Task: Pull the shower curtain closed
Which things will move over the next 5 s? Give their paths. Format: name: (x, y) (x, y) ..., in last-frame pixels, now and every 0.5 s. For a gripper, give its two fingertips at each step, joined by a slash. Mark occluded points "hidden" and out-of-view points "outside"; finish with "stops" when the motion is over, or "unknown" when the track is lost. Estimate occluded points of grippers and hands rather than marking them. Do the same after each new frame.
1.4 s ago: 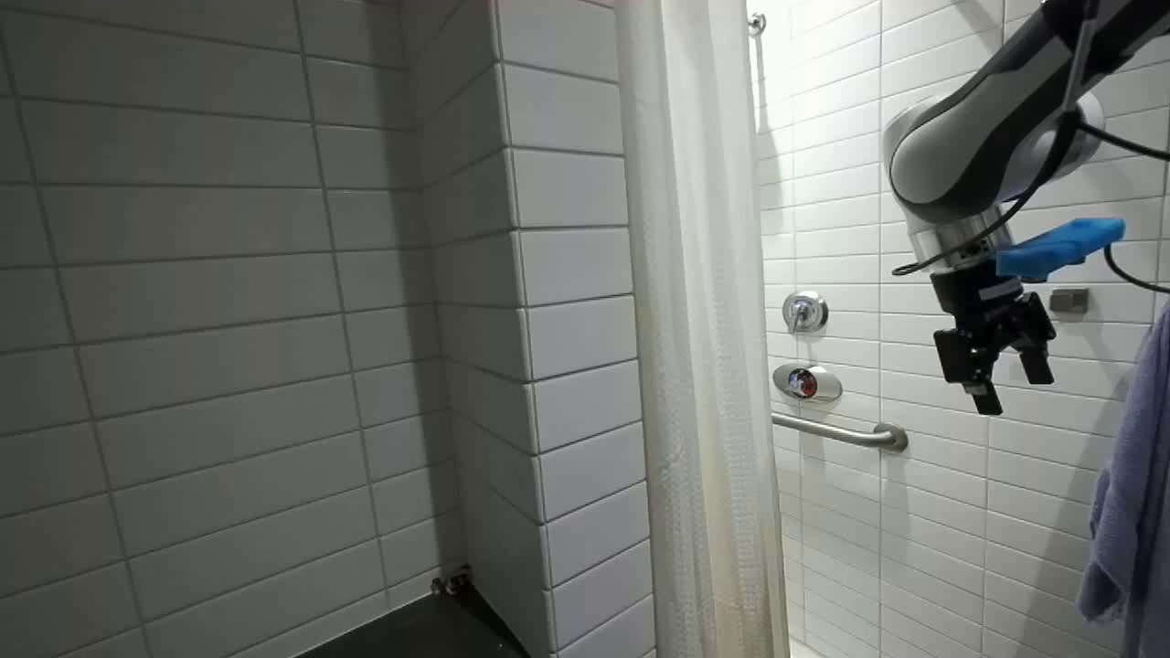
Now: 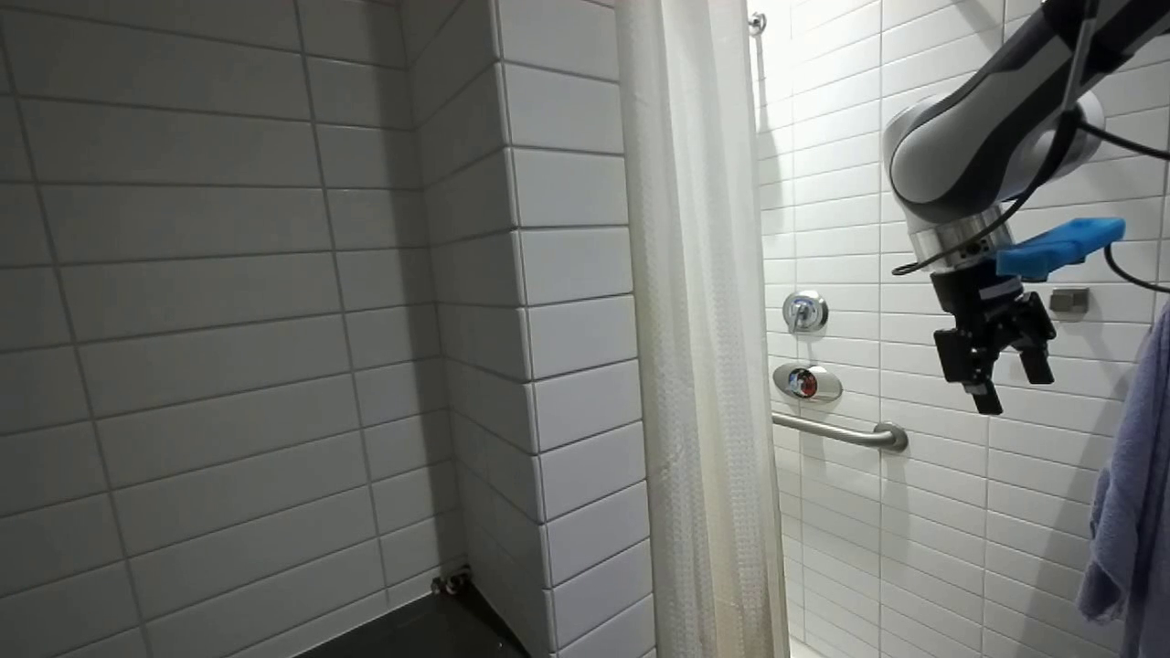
gripper: (1039, 387)/(994, 415) (1039, 387)/(994, 415) (1039, 387)/(994, 415) (1039, 387)/(994, 415) (1037, 384)/(992, 412) (1011, 351)/(974, 381) (950, 329)/(931, 361) (896, 310)/(887, 344) (863, 298)/(861, 335) (823, 284)/(829, 320) (821, 286)/(834, 317)

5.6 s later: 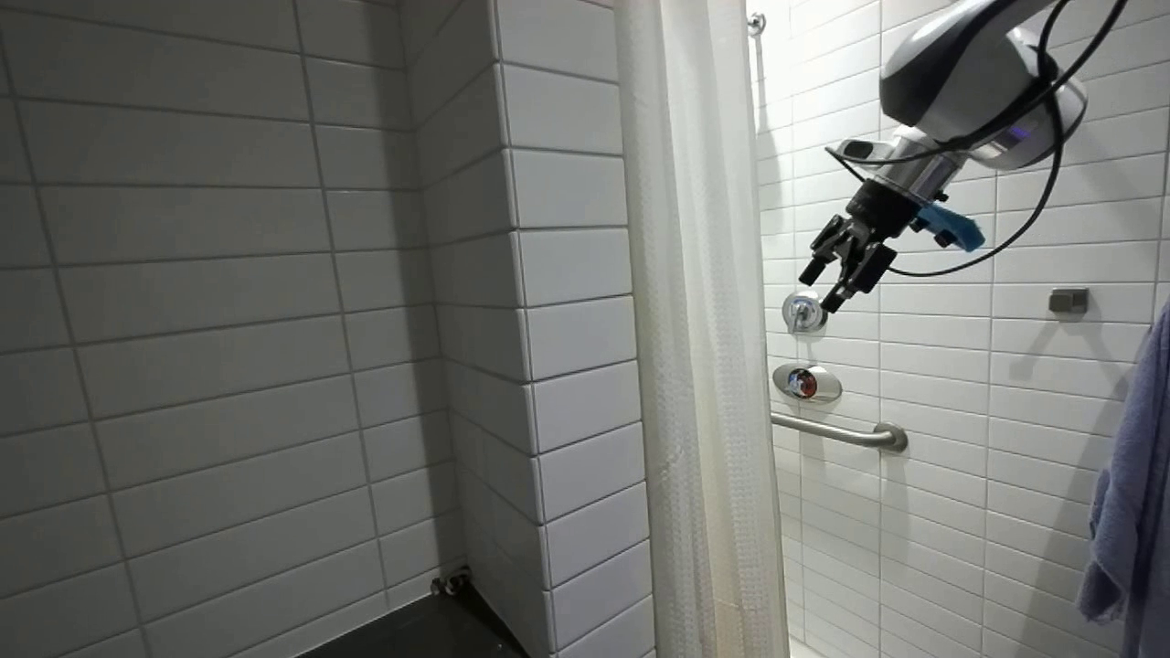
white shower curtain: (704, 327) (704, 327) (704, 327) (704, 327) (704, 327) (704, 327) (706, 328) (710, 329) (713, 330) (730, 331) (748, 329)
gripper: (803, 287)/(824, 312) (797, 284)/(818, 308) (772, 274)/(798, 300) (739, 244)/(766, 271) (725, 221)/(749, 250) (724, 218)/(744, 247) (730, 225)/(743, 252) (735, 245)/(738, 253) (751, 252)/(751, 252) (806, 245)/(806, 246) (848, 240)/(848, 240)

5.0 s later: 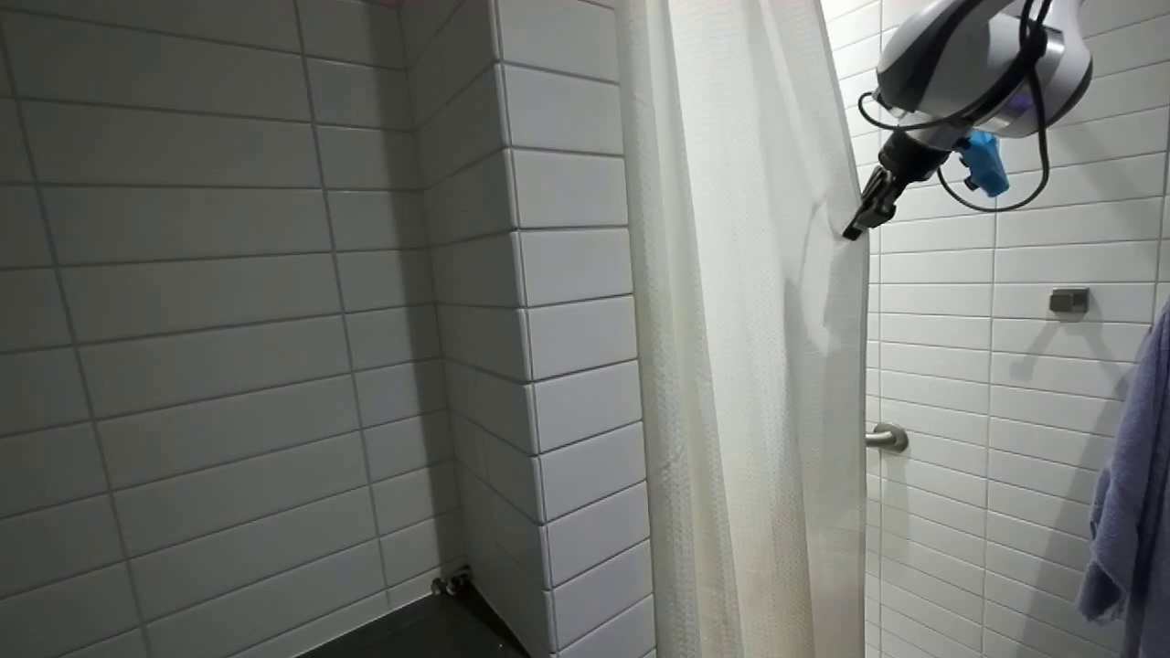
white shower curtain: (748, 329) (761, 327) (762, 327) (761, 327) (757, 327) (734, 326) (717, 331) (703, 338) (689, 346) stops
gripper: (848, 240)/(848, 240) (875, 236)/(875, 236) (898, 231)/(897, 231) (902, 230)/(902, 231) (866, 241)/(865, 241) (809, 250)/(809, 251) (767, 249)/(767, 250) (725, 251)/(725, 251) (685, 251)/(686, 252) (686, 251)/(687, 252) (701, 245)/(714, 257)

